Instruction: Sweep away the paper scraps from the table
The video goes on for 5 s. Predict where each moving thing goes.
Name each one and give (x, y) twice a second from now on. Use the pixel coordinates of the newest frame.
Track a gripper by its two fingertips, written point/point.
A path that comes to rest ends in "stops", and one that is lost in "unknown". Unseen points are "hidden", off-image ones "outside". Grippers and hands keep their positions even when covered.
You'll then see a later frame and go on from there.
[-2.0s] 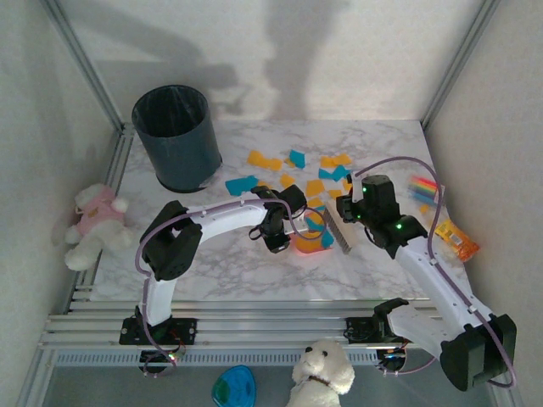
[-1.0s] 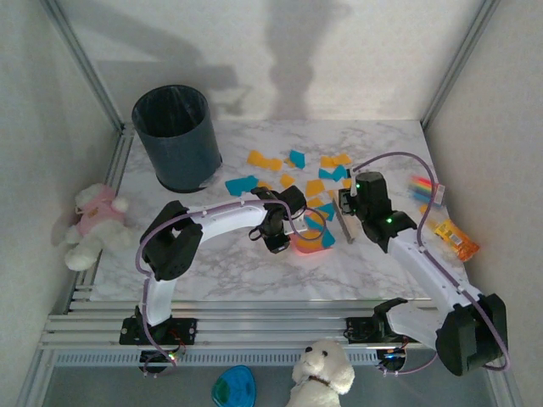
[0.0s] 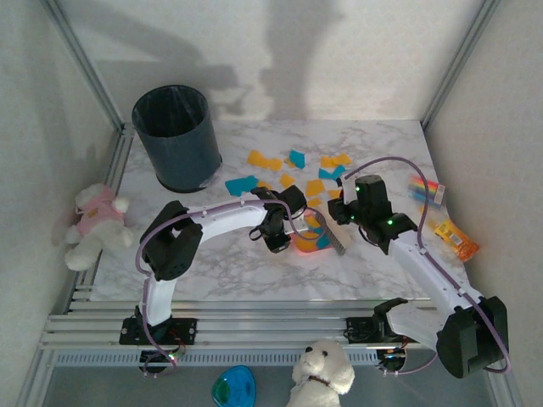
pink dustpan: (308, 231) (308, 231) (307, 231) (307, 230) (309, 229) (305, 204) (301, 177) (298, 140) (269, 103) (228, 81) (203, 79)
beige hand brush: (338, 225) (342, 222) (344, 221) (339, 224) (346, 222) (351, 221) (356, 220) (353, 220) stops
orange paper scrap: (306, 242) (305, 242) (305, 242) (305, 241) (306, 240) (304, 213) (302, 185) (297, 147) (270, 109) (230, 86) (208, 84)
orange paper scrap: (311, 220) (310, 220) (309, 220) (309, 220) (310, 218) (305, 192) (299, 164) (290, 128) (259, 96) (219, 80) (199, 82)
blue paper scrap: (322, 241) (321, 241) (320, 241) (320, 240) (321, 238) (320, 209) (318, 178) (312, 136) (279, 93) (233, 69) (209, 68)
robot's left gripper: (276, 241)/(279, 247) (277, 241)/(280, 247) (277, 241)/(280, 247) (277, 241)/(280, 247) (279, 239)/(282, 245) (278, 223)/(282, 228) (275, 198)/(281, 202) (277, 167)/(283, 170) (258, 134)/(263, 135) (227, 116)/(232, 113) (211, 113)/(213, 109)
robot's right gripper: (331, 203)/(338, 201) (338, 200)/(345, 199) (343, 198)/(350, 197) (332, 202)/(339, 201) (346, 197)/(354, 197) (362, 194)/(369, 195) (360, 193)/(367, 193) (356, 193)/(363, 193) (353, 193)/(361, 193) stops

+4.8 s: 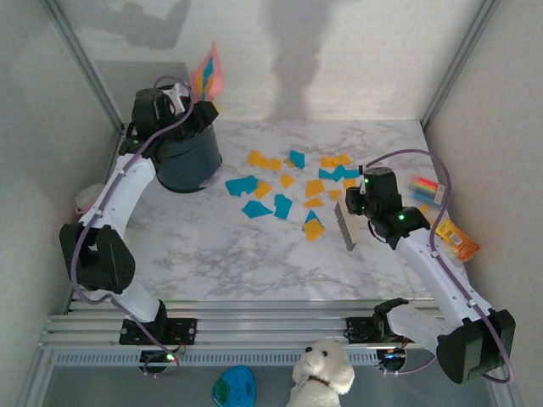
pink dustpan: (206, 80) (199, 78) (192, 76) (183, 81) (176, 86) (177, 82) (190, 84) (223, 98) (252, 118) (267, 167) (282, 217)
beige hand brush: (350, 222) (350, 222) (350, 222) (350, 223) (350, 224) (350, 224) (347, 222) (342, 214) (337, 207) (333, 199) (328, 192)
robot's left gripper: (216, 114)/(219, 110) (208, 111)/(209, 106) (208, 107)/(206, 101) (203, 109)/(200, 103) (199, 109)/(194, 104) (199, 111)/(194, 105) (194, 99)/(193, 93) (206, 117)/(211, 114) (240, 157)/(247, 161) (245, 198)/(250, 204) (252, 228)/(254, 235)
robot's right gripper: (352, 193)/(359, 193) (352, 193)/(359, 194) (352, 194)/(359, 194) (352, 194)/(359, 195) (351, 195)/(359, 195) (351, 195)/(358, 195) (350, 195)/(357, 195) (347, 192)/(354, 193) (345, 178)/(351, 179) (345, 168)/(351, 170) (341, 164)/(347, 167)

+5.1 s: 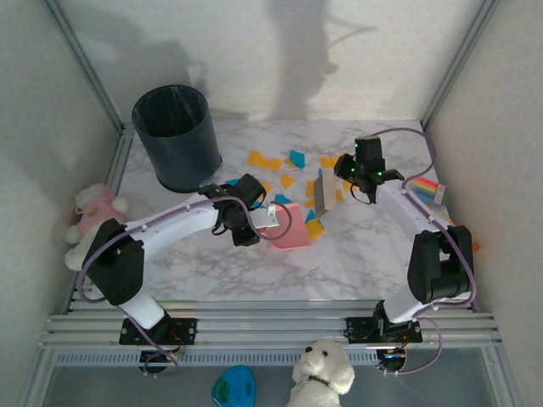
pink dustpan: (285, 226) (282, 231) (279, 236) (277, 242) (276, 247) (279, 245) (282, 241) (285, 239) stops
beige hand brush: (327, 190) (333, 200) (339, 209) (343, 201) (345, 194) (342, 198) (337, 204) (330, 211) (322, 218) (326, 214) (329, 209)
blue paper scrap: (311, 218) (313, 223) (314, 227) (314, 228) (314, 228) (314, 228) (314, 228) (313, 230) (311, 231) (311, 234) (310, 237)
orange paper scrap: (314, 188) (317, 197) (320, 207) (321, 209) (322, 209) (322, 209) (318, 211) (310, 218) (302, 225) (298, 226) (294, 227)
orange paper scrap: (314, 203) (318, 212) (322, 222) (323, 224) (323, 225) (323, 225) (321, 227) (317, 232) (312, 237) (309, 239) (306, 241)
orange paper scrap: (314, 230) (313, 234) (312, 238) (311, 239) (311, 239) (312, 239) (312, 239) (313, 241) (313, 243) (310, 244) (306, 244)
robot's left gripper: (253, 232)/(255, 239) (250, 238)/(251, 245) (249, 240)/(250, 247) (249, 247)/(250, 254) (246, 251)/(248, 258) (249, 250)/(252, 256) (252, 248)/(254, 254) (254, 247)/(257, 253) stops
robot's right gripper: (340, 165)/(346, 168) (345, 176)/(351, 179) (352, 186)/(358, 189) (353, 173)/(360, 175) (341, 171)/(347, 169) (334, 175)/(341, 173) (324, 186)/(330, 183) (318, 194)/(324, 191) (313, 197)/(319, 194) (310, 197)/(316, 195) (327, 188)/(334, 186)

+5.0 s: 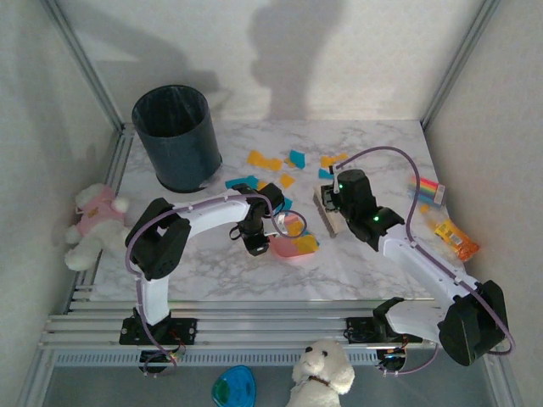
beige hand brush: (329, 209) (327, 225) (314, 220) (331, 214) (348, 207) (354, 195) (352, 181) (354, 183) (356, 195) (346, 211) (340, 215)
blue paper scrap: (310, 237) (310, 237) (298, 231) (296, 229) stops
orange paper scrap: (306, 241) (306, 241) (300, 240) (298, 238) stops
orange paper scrap: hidden hidden hidden hidden (335, 194) (335, 194) (335, 194) (335, 196) (334, 203) (324, 220) (322, 229)
orange paper scrap: hidden (349, 184) (349, 184) (349, 184) (349, 184) hidden hidden hidden (347, 192) (336, 207) (333, 216)
blue paper scrap: hidden (350, 174) (350, 174) (350, 174) (350, 174) hidden hidden (350, 175) (350, 181) (338, 195) (331, 203)
robot's right gripper: (327, 187)/(334, 186) (322, 201)/(329, 200) (312, 198)/(319, 197) (313, 196)/(319, 195) (348, 183)/(355, 184) (368, 163)/(374, 166) (373, 159)/(377, 163) (376, 163)/(381, 167) (379, 176)/(384, 181) (368, 190)/(373, 194) (360, 193)/(365, 197)

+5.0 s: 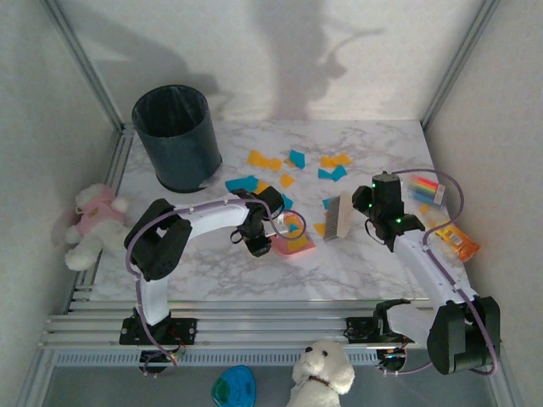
beige hand brush: (340, 215) (350, 204) (357, 198) (348, 198) (339, 201) (329, 204) (319, 208) (322, 211) (327, 214) (322, 217) (319, 218)
orange paper scrap: (322, 229) (322, 229) (322, 229) (322, 229) (322, 229) (318, 232) (314, 234) (312, 236) stops
orange paper scrap: (333, 216) (333, 216) (333, 216) (333, 216) (333, 217) (323, 219) (313, 222) (310, 224) stops
blue paper scrap: (331, 203) (331, 203) (331, 203) (331, 203) (327, 206) (317, 211) (307, 216) (305, 217) stops
robot's right gripper: (360, 193)/(365, 197) (363, 179)/(369, 181) (359, 169)/(366, 169) (343, 170)/(350, 169) (331, 178)/(338, 176) (326, 184)/(332, 182) (317, 186)/(324, 185) (323, 183)/(330, 182) (331, 189)/(337, 189) (322, 191)/(329, 191) (318, 193)/(325, 192)

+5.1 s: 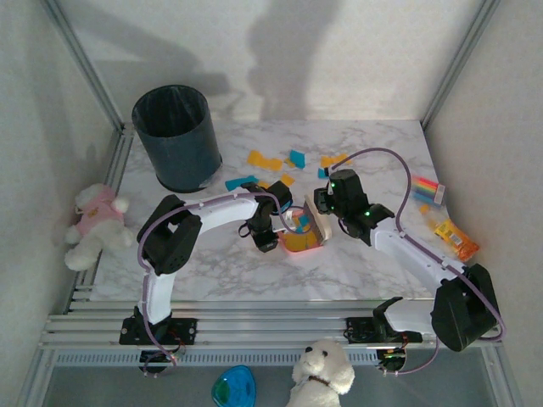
pink dustpan: (298, 232) (297, 229) (297, 216) (295, 188) (292, 152) (281, 116) (257, 95) (222, 79) (202, 76) (193, 74) (187, 73)
beige hand brush: (319, 218) (326, 215) (340, 215) (346, 220) (342, 223) (338, 224) stops
blue paper scrap: (299, 229) (299, 225) (298, 211) (294, 183) (288, 147) (276, 113) (250, 93) (215, 82) (203, 76) (190, 84) (180, 90)
orange paper scrap: (296, 221) (295, 218) (293, 205) (290, 178) (284, 145) (273, 113) (249, 96) (214, 84) (199, 82) hidden hidden
orange paper scrap: (295, 237) (295, 234) (295, 221) (294, 193) (291, 157) (282, 121) (256, 100) (220, 85) (200, 83) hidden hidden
orange paper scrap: (295, 242) (296, 239) (296, 226) (295, 197) (293, 160) (283, 124) (258, 101) (221, 85) (200, 85) hidden hidden
orange paper scrap: (310, 238) (310, 235) (309, 221) (307, 190) (303, 150) (291, 111) (264, 88) (224, 73) (204, 70) hidden hidden
orange paper scrap: (306, 226) (306, 224) (306, 211) (303, 182) (299, 145) (286, 108) (260, 86) (221, 72) (202, 71) hidden hidden
blue paper scrap: (303, 220) (303, 217) (301, 203) (295, 174) (288, 137) (272, 107) hidden hidden hidden hidden hidden
robot's left gripper: (265, 242)/(268, 248) (266, 241)/(268, 246) (268, 228)/(272, 234) (266, 210)/(271, 215) (268, 180)/(273, 183) (262, 146)/(268, 149) (246, 131)/(251, 132) (223, 115)/(227, 114) (213, 112)/(215, 108) (206, 110)/(206, 105) (203, 104)/(202, 99)
robot's right gripper: (319, 193)/(325, 193) (324, 190)/(331, 189) (346, 189)/(353, 190) (349, 193)/(356, 194) (343, 197)/(350, 197) (339, 195)/(346, 196) stops

